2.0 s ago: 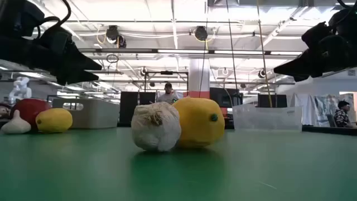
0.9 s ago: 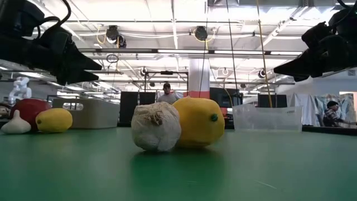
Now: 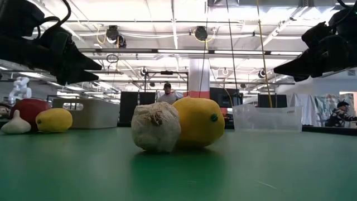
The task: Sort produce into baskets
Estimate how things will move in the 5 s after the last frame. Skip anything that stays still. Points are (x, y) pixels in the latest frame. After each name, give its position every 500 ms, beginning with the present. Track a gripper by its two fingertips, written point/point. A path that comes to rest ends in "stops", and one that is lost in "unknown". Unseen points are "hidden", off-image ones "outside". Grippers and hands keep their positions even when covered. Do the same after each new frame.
robot's left gripper: (99, 78)/(101, 68) (99, 78)/(101, 68) (99, 78)/(101, 68) (99, 78)/(101, 68) (99, 78)/(101, 68) (99, 78)/(102, 62) (98, 76)/(104, 60) (102, 43)/(106, 27) (115, 24)/(120, 13) (123, 18)/(125, 6) (121, 34)/(121, 25)
robot's right gripper: (273, 72)/(273, 72) (273, 72)/(273, 72) (273, 72)/(273, 72) (273, 72)/(273, 72) (272, 70)/(272, 70) (269, 39)/(269, 39) (257, 30)/(257, 30) outside outside (160, 17)/(161, 27) (156, 56)/(162, 73)

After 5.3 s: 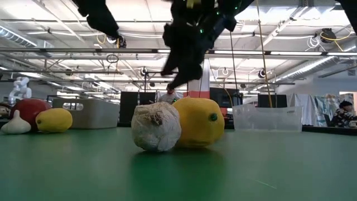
small dark red fruit: hidden hidden hidden hidden hidden hidden (257, 90) (257, 100) (257, 110) (257, 117) (254, 119)
robot's left gripper: (118, 38)/(118, 30) (105, 52)/(103, 47) (106, 55)/(104, 49) (107, 54)/(105, 48) (107, 55)/(106, 50) (110, 54)/(112, 49) (121, 51)/(128, 41) (131, 63)/(144, 50) (134, 64)/(148, 48) (125, 71)/(137, 58) (106, 78)/(113, 72)
robot's right gripper: (162, 77)/(170, 90) (166, 98)/(173, 104) (168, 121)/(176, 123) (167, 123)/(174, 125) (191, 102)/(196, 103) (224, 87)/(229, 88) (257, 96)/(264, 96) (253, 105)/(258, 104) (251, 105)/(254, 103) (243, 100)/(251, 98) (207, 70)/(215, 76)

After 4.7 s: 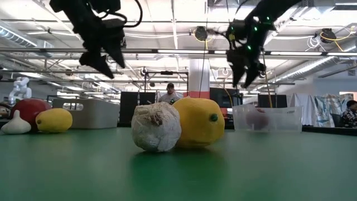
small red tomato: hidden hidden hidden hidden hidden hidden hidden (198, 96) (231, 82) (256, 91) (266, 102)
robot's left gripper: (112, 79)/(123, 69) (101, 74)/(107, 68) (95, 67)/(103, 60) (94, 67)/(105, 60) (94, 67)/(106, 60) (94, 67)/(106, 60) (94, 67)/(106, 60) (95, 67)/(105, 60) (99, 65)/(108, 57) (114, 58)/(124, 45) (136, 58)/(146, 45)
robot's right gripper: (232, 87)/(243, 88) (201, 72)/(206, 78) (195, 99)/(195, 100) (192, 110)/(189, 110) (192, 118)/(189, 117) (194, 122)/(192, 120) (193, 122)/(192, 120) (195, 92)/(196, 93) (230, 78)/(234, 81) (256, 93)/(262, 95) (266, 106)/(274, 105)

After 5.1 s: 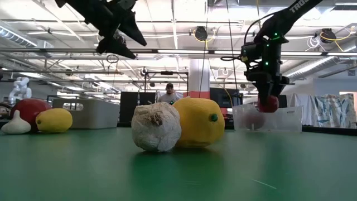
small red tomato: (268, 104) (270, 111) (272, 117) stops
robot's left gripper: (136, 57)/(146, 44) (135, 57)/(144, 43) (114, 57)/(120, 44) (80, 68)/(83, 62) (76, 48)/(77, 37) (75, 35)/(76, 21) (57, 49)/(55, 37) (38, 82)/(33, 81) (35, 93)/(28, 95) (31, 99)/(22, 102) (27, 84)/(20, 85)
robot's right gripper: (263, 105)/(272, 105) (264, 105)/(275, 104) (227, 76)/(240, 84) (166, 14)/(171, 36) (102, 25)/(117, 51) (43, 52)/(70, 72) (35, 81)/(65, 94) (32, 72)/(62, 87) (30, 87)/(61, 98) (32, 85)/(63, 95) (36, 77)/(65, 89)

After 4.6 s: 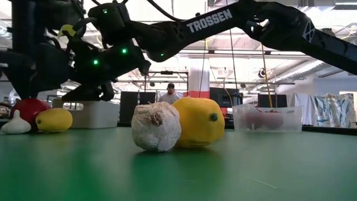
robot's left gripper: (32, 97)/(24, 100) (26, 83)/(19, 84) (45, 68)/(30, 61) (50, 80)/(16, 68) (56, 97)/(14, 94) (49, 112)/(7, 112) (46, 120)/(4, 121) (42, 107)/(8, 108) (80, 50)/(73, 42) outside outside
robot's right gripper: (32, 85)/(63, 95) (38, 84)/(67, 93) (107, 61)/(123, 69) (128, 56)/(141, 63) (133, 61)/(143, 66) (137, 65)/(147, 69) (138, 66)/(149, 70) (148, 72)/(156, 74) (157, 34)/(161, 36) outside outside

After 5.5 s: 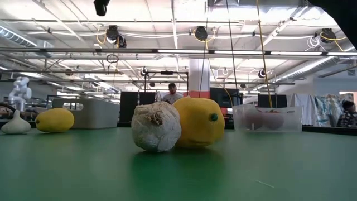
large red apple: hidden hidden hidden hidden (185, 105) (249, 113) (305, 121) hidden hidden hidden hidden
robot's left gripper: outside outside outside outside outside outside outside (116, 10)/outside (123, 18)/outside (122, 20)/outside (121, 25)/(123, 4)
robot's right gripper: outside outside outside outside/(138, 4) (161, 38)/(161, 39) (196, 58)/(196, 60) (225, 53)/(225, 63) (290, 74)/(301, 81) (283, 65)/(294, 78) outside outside

